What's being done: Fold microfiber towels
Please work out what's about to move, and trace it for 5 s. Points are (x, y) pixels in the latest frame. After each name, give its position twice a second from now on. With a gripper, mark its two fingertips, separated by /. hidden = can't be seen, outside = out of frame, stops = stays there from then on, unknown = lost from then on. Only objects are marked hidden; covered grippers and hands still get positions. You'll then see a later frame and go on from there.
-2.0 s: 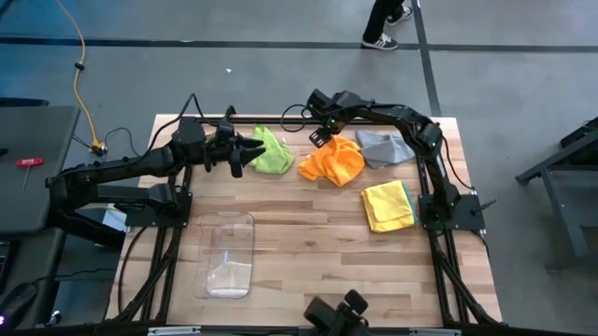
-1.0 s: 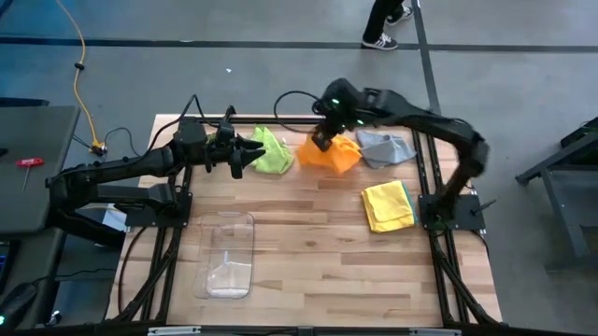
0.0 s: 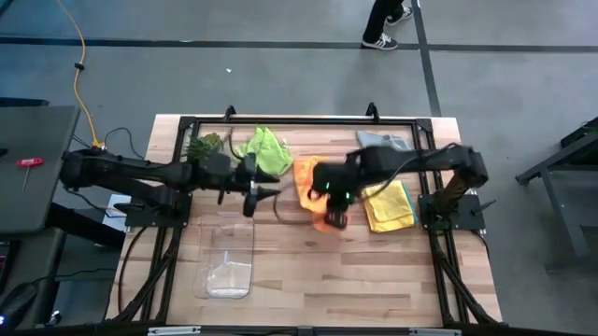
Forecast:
orange microfiber towel: (320, 191) (321, 199) (322, 204) (322, 205) stops
robot's left gripper: (280, 182)/(281, 191) (291, 186)/(294, 194) (311, 170)/(314, 178) (307, 172)/(311, 179) (309, 177)/(309, 177) (302, 180)/(302, 180) (305, 166)/(305, 166) (309, 172)/(309, 172) (309, 169)/(313, 173) (308, 166)/(312, 172) (304, 173)/(307, 179)
robot's right gripper: (330, 210)/(330, 210) (319, 244)/(319, 244) (321, 248)/(321, 248) (319, 249)/(319, 249) (315, 241)/(316, 239) (323, 232)/(327, 218) (346, 209)/(353, 196) (351, 217)/(357, 207) stops

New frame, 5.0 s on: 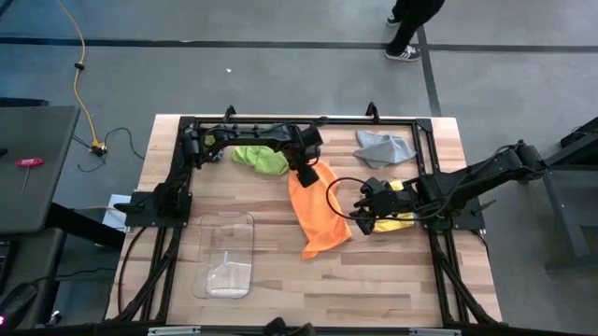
orange microfiber towel: (319, 207) (318, 206) (318, 206) (318, 211) (317, 217) (318, 225) (321, 227) (322, 222) stops
robot's left gripper: (304, 173)/(307, 179) (294, 173)/(297, 180) (296, 177)/(297, 180) (298, 184)/(298, 184) (291, 206)/(291, 206) (292, 208)/(292, 208) (304, 228)/(304, 228) (317, 164)/(317, 164) (304, 202)/(304, 202) (318, 273)/(318, 273) (308, 268)/(308, 268)
robot's right gripper: (350, 214)/(357, 205) (349, 211)/(357, 202) (349, 211)/(357, 202) (347, 204)/(355, 195) (343, 201)/(352, 194) (335, 189)/(343, 182) (326, 193)/(334, 189) (334, 158)/(341, 155) (354, 147)/(360, 144) (351, 153)/(358, 150) (334, 183)/(341, 182)

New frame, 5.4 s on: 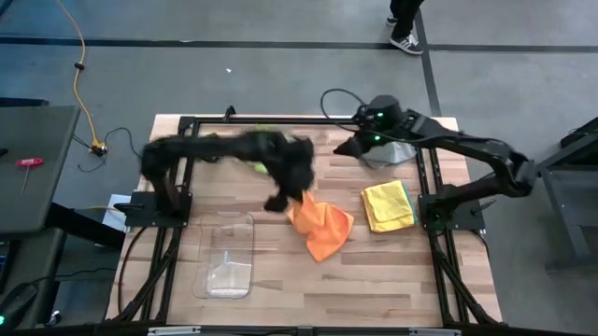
orange microfiber towel: (320, 225) (295, 165) (279, 126) (300, 175) (295, 184) (289, 193) (287, 198) (288, 199) (289, 198) (296, 175) (306, 147)
robot's left gripper: (301, 204)/(301, 204) (290, 89)/(290, 89) (294, 93)/(294, 93) (295, 125)/(295, 125) (277, 154)/(277, 154) (260, 176)/(260, 176) (254, 190)/(254, 190) (256, 190)/(256, 190) (256, 185)/(256, 185) (258, 142)/(258, 142) (267, 110)/(267, 110)
robot's right gripper: (334, 152)/(338, 149) (344, 157)/(346, 150) (332, 168)/(338, 159) (327, 163)/(333, 151) (322, 187)/(323, 174) (319, 205)/(320, 193) (312, 198)/(313, 186) (312, 195)/(311, 185) (317, 194)/(317, 193) (336, 171)/(336, 171) (358, 144)/(358, 144)

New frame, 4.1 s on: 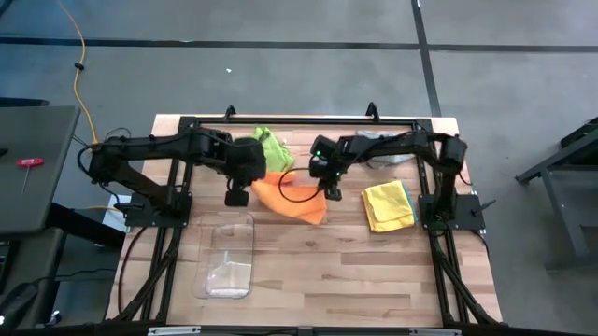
orange microfiber towel: (289, 198) (298, 170) (307, 142) (310, 133) (315, 125) (309, 156) (309, 189) (307, 205) stops
clear plastic container: (225, 255) (225, 255) (225, 255) (225, 255) (225, 255) (225, 255) (225, 255) (217, 273) stops
robot's left gripper: (255, 180)/(255, 180) (261, 131)/(261, 131) (267, 110)/(267, 110) (259, 102)/(259, 102) (260, 101)/(260, 101) (258, 153)/(258, 153) (248, 209)/(248, 209) (252, 216)/(252, 216) (255, 191)/(255, 191) stops
robot's right gripper: (319, 191)/(319, 190) (341, 165)/(341, 165) (361, 141)/(361, 141) (367, 130)/(367, 130) (371, 119)/(371, 119) (362, 168)/(362, 168) (355, 216)/(355, 216) (357, 219)/(357, 219) (356, 193)/(356, 193) stops

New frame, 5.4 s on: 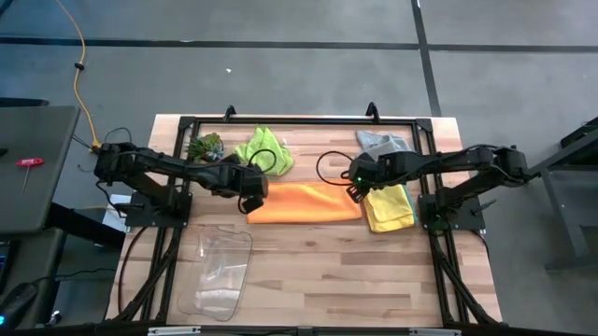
orange microfiber towel: (306, 202) (306, 202) (306, 202) (307, 201) (307, 200) (305, 199) (299, 198) (293, 198) (287, 197) stops
robot's left gripper: (248, 179)/(250, 183) (255, 175)/(258, 182) (268, 201)/(269, 202) (265, 202)/(265, 202) (265, 202)/(265, 202) (258, 193)/(258, 193) (262, 192)/(262, 192) (255, 202)/(255, 202) (239, 197)/(239, 197) (237, 188)/(237, 188) (238, 188)/(238, 188)
robot's right gripper: (358, 185)/(367, 177) (347, 185)/(352, 181) (341, 189)/(341, 189) (351, 187)/(351, 187) (357, 179)/(357, 179) (351, 170)/(351, 170) (354, 185)/(354, 185) (352, 192)/(352, 192) (353, 195)/(353, 195) (350, 190)/(350, 190) (340, 194)/(348, 191)

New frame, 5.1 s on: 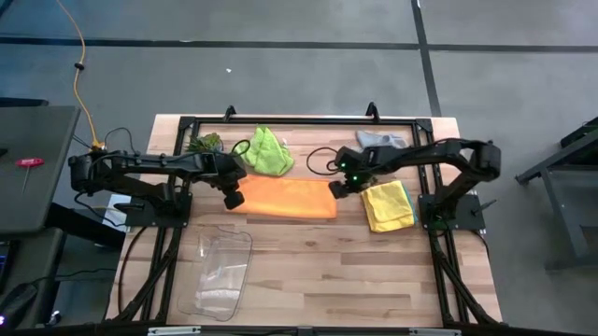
orange microfiber towel: (283, 197) (283, 197) (283, 197) (283, 197) (287, 196) (297, 195) (297, 195) (293, 195) (284, 194) stops
robot's left gripper: (238, 187)/(238, 187) (241, 186)/(241, 186) (242, 186)/(242, 186) (243, 184)/(243, 184) (246, 182)/(246, 182) (259, 173)/(259, 173) (270, 166)/(270, 166) (270, 164)/(270, 164) (261, 161)/(261, 161) (253, 176)/(253, 176) (250, 193)/(250, 193)
robot's right gripper: (336, 198)/(347, 194) (328, 200)/(339, 199) (336, 197)/(338, 197) (333, 196)/(334, 196) (343, 194)/(343, 194) (349, 188)/(349, 188) (337, 186)/(337, 186) (323, 187)/(323, 187) (306, 185)/(306, 185) stops

